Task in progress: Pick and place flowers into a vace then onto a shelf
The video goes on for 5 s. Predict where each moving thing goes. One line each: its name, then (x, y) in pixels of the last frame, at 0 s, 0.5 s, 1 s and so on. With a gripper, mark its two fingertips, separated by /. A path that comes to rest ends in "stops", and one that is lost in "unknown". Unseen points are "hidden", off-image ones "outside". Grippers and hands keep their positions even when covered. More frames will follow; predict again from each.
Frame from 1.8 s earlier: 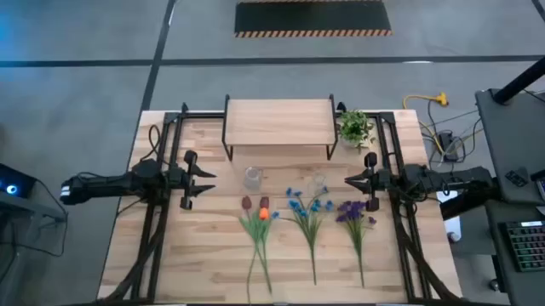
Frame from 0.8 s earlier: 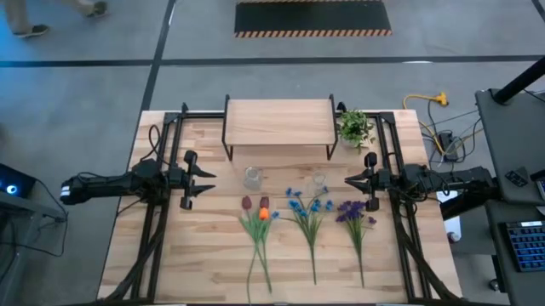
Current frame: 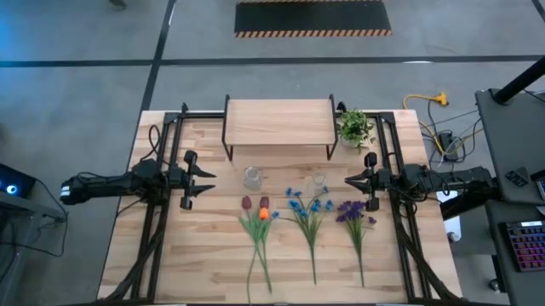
robot's left gripper: (218, 179)/(217, 187) (218, 179)/(217, 187) (218, 179)/(217, 187) (210, 171)/(209, 178) (181, 161)/(177, 170) (165, 158)/(159, 165) (205, 176)/(199, 181) (232, 194)/(228, 198) (244, 222)/(242, 227) (255, 234)/(256, 240) (256, 239)/(260, 245)
robot's right gripper: (344, 181)/(344, 180) (346, 178)/(346, 177) (360, 164)/(360, 164) (371, 153)/(371, 152) (361, 161)/(360, 160) (335, 164)/(335, 163) (329, 173)/(329, 172) (328, 176)/(328, 175) (329, 180)/(329, 179) (332, 182)/(331, 182) (333, 183)/(333, 182)

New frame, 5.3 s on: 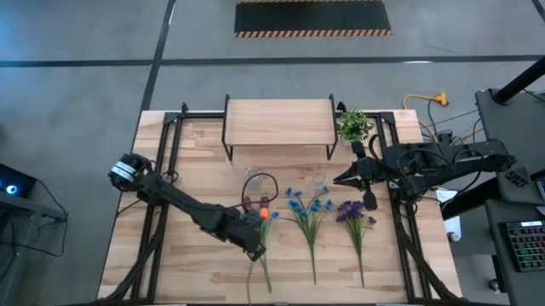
orange tulip: (258, 245) (258, 245) (258, 245) (258, 245) (258, 245) (258, 245) (255, 243) (250, 245) (262, 237) (276, 211) (289, 184)
robot's left gripper: (254, 235)/(258, 240) (256, 236)/(260, 241) (254, 230)/(261, 237) (254, 231)/(262, 239) (251, 232)/(260, 240) (252, 234)/(260, 242) (253, 235)/(255, 237) (255, 236)/(255, 237) (269, 234)/(269, 234) (279, 208)/(279, 209) (293, 173)/(293, 174)
robot's right gripper: (334, 182)/(333, 181) (334, 182)/(333, 181) (334, 182)/(333, 181) (334, 182)/(334, 182) (334, 182)/(334, 182) (334, 182)/(334, 182) (334, 183)/(334, 182) (334, 182)/(334, 182) (334, 182)/(334, 182) (337, 178)/(337, 177) (344, 168)/(344, 167)

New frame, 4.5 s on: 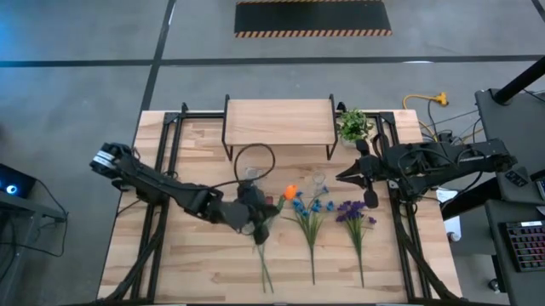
orange tulip: (276, 211) (289, 184) (302, 157) (318, 147) (319, 150) (319, 160) (316, 168) (313, 169) (312, 166) (317, 154) (321, 152)
robot's left gripper: (279, 208)/(279, 209) (293, 173)/(293, 174) (307, 150)/(307, 150) (320, 144)/(320, 144) (322, 145)/(322, 145) (322, 149)/(323, 153) (319, 157)/(321, 164) (313, 157)/(315, 164) (307, 159)/(309, 169) (289, 151)/(294, 168) (247, 181)/(254, 195)
robot's right gripper: (337, 178)/(337, 177) (344, 168)/(344, 167) (353, 170)/(353, 169) (353, 173)/(353, 173) stops

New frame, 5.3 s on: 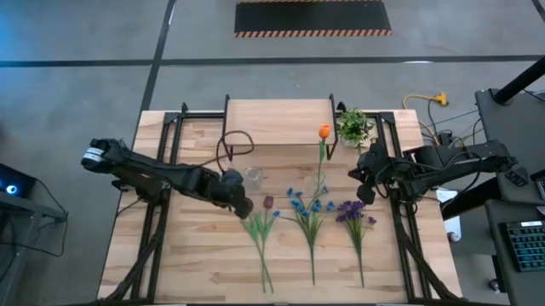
robot's left gripper: (235, 196)/(247, 204) (235, 210)/(249, 216) (236, 208)/(251, 211) (237, 210)/(252, 212) (241, 214)/(256, 216) (239, 215)/(254, 217) (229, 219)/(244, 222) (229, 222)/(245, 224) (233, 220)/(248, 223) (236, 219)/(245, 221) (241, 219)/(244, 220)

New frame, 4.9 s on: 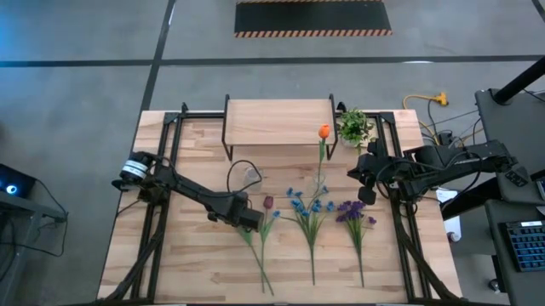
dark red tulip: (250, 241) (237, 243) (237, 236) (237, 229) (250, 207) (285, 173) (302, 154) (309, 151) (312, 153) (314, 156) (316, 160)
robot's left gripper: (240, 219)/(244, 220) (243, 219)/(243, 219) (252, 221)/(252, 221) (252, 214)/(252, 215) (263, 192)/(263, 192) (288, 167)/(289, 167) (304, 148)/(304, 148) (308, 139)/(308, 139) (313, 141)/(313, 141) (314, 143)/(315, 144) (313, 141)/(316, 147)

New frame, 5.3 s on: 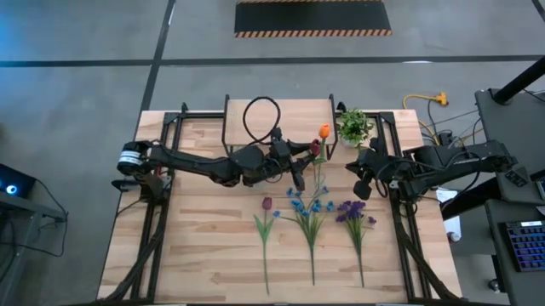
dark red tulip: (318, 162) (320, 170) (318, 174) (316, 172) (315, 171) (310, 169) stops
robot's left gripper: (315, 144)/(319, 151) (320, 155)/(323, 161) (320, 161)/(323, 167) (319, 162)/(322, 168) (311, 160)/(313, 166) (299, 157)/(301, 164) (272, 168)/(274, 174) (257, 200)/(261, 204) (269, 225)/(273, 228) (275, 214)/(280, 215) (264, 213)/(269, 214)
robot's right gripper: (346, 167)/(347, 166) (346, 167)/(347, 166) (346, 167)/(347, 166) (346, 167)/(347, 166) (346, 167)/(347, 167) (346, 168)/(347, 167) (346, 168)/(347, 167) (346, 171)/(347, 170) (351, 190)/(351, 189) (360, 189)/(360, 188) (366, 185)/(366, 184)

